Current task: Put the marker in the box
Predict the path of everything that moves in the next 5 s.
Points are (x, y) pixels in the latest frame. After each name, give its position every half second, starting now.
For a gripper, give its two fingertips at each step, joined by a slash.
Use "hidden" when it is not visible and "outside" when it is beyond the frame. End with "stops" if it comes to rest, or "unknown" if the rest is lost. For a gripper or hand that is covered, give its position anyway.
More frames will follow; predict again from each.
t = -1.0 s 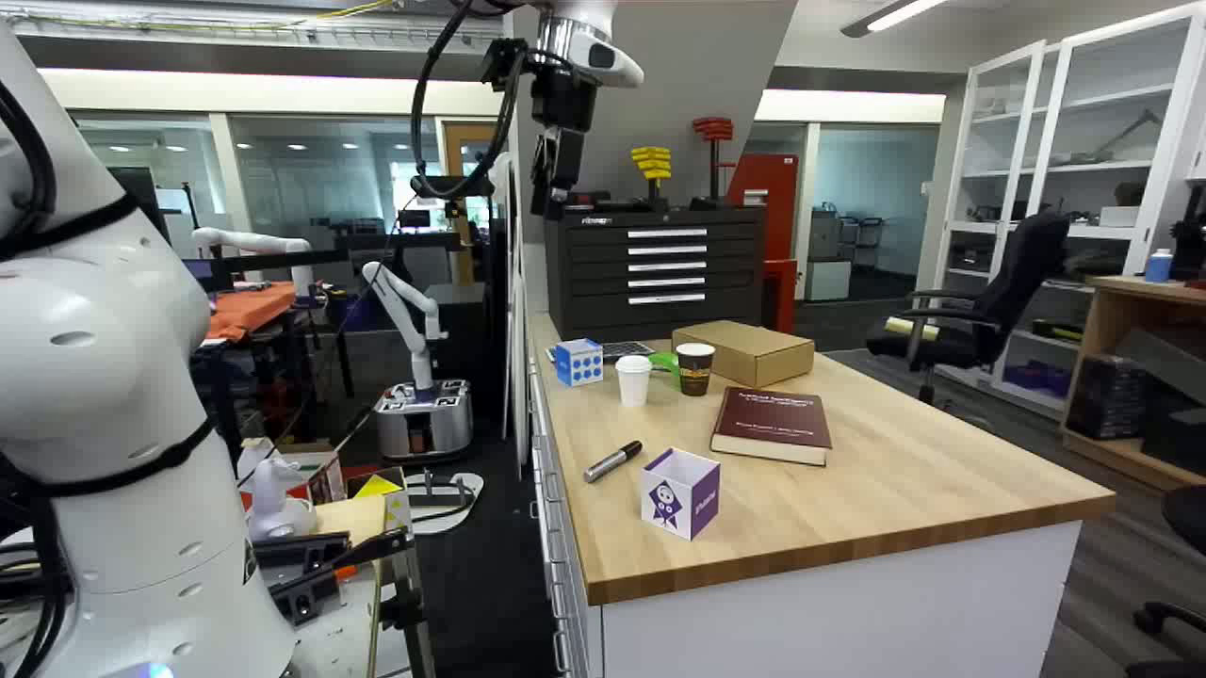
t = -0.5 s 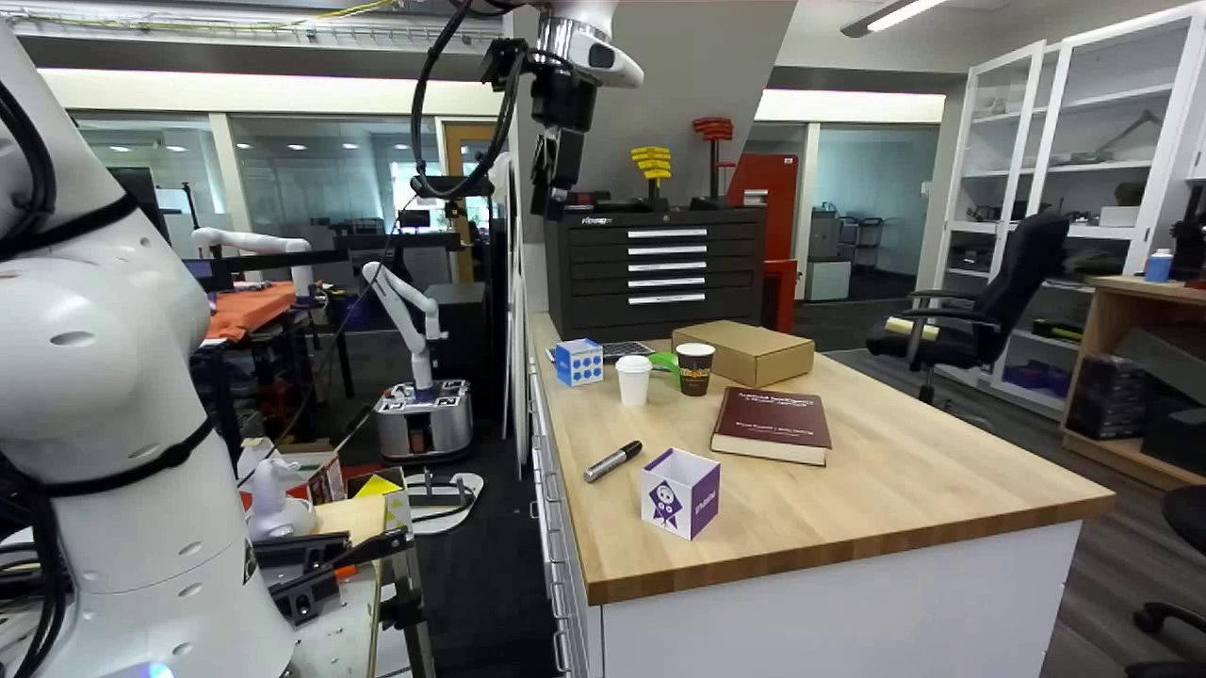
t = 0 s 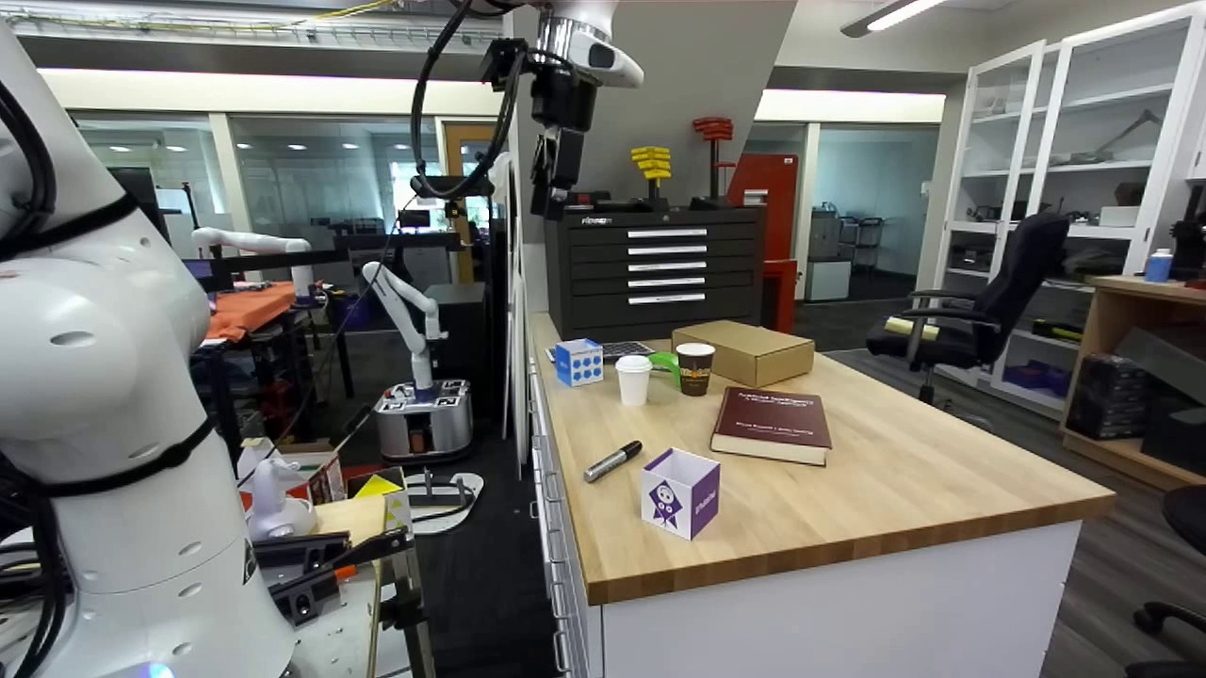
gripper: (555, 221)/(541, 215) (580, 238)/(563, 235) (595, 292)/(568, 286) (601, 320)/(570, 312) (605, 324)/(573, 315) (632, 359)/(599, 349) (640, 393)/(607, 379) (635, 422)/(600, 406) (635, 442)/(598, 426) (645, 455)/(606, 439) (644, 460)/(612, 446)

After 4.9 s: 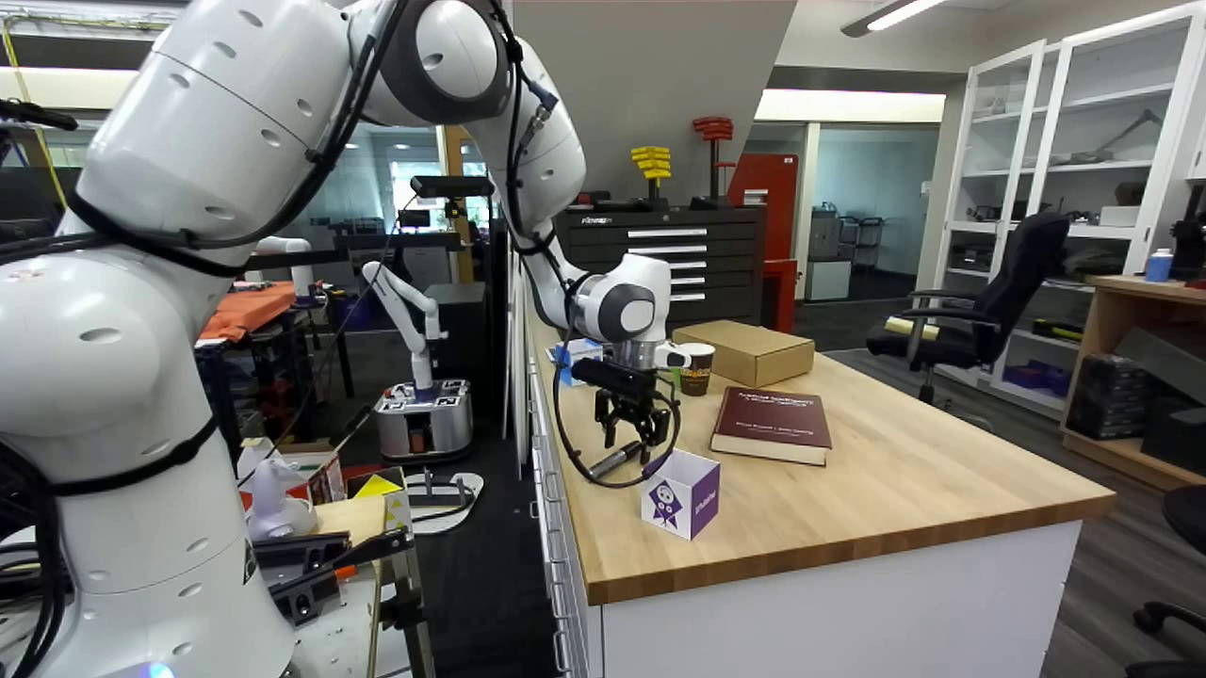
grey marker with black cap: (612, 461) (613, 460) (626, 439) (658, 395) (681, 391) (702, 393) (705, 397) (700, 401) (700, 412) (697, 428) (693, 457)
gripper: (644, 460)/(611, 446) (636, 458)/(621, 451) (646, 436)/(635, 432) (682, 384)/(670, 381) (709, 373)/(698, 371) (736, 371)/(725, 369) (738, 374)/(728, 372) (724, 380)/(716, 377) (724, 395)/(717, 392) (722, 411)/(715, 408) (706, 429)/(702, 425)

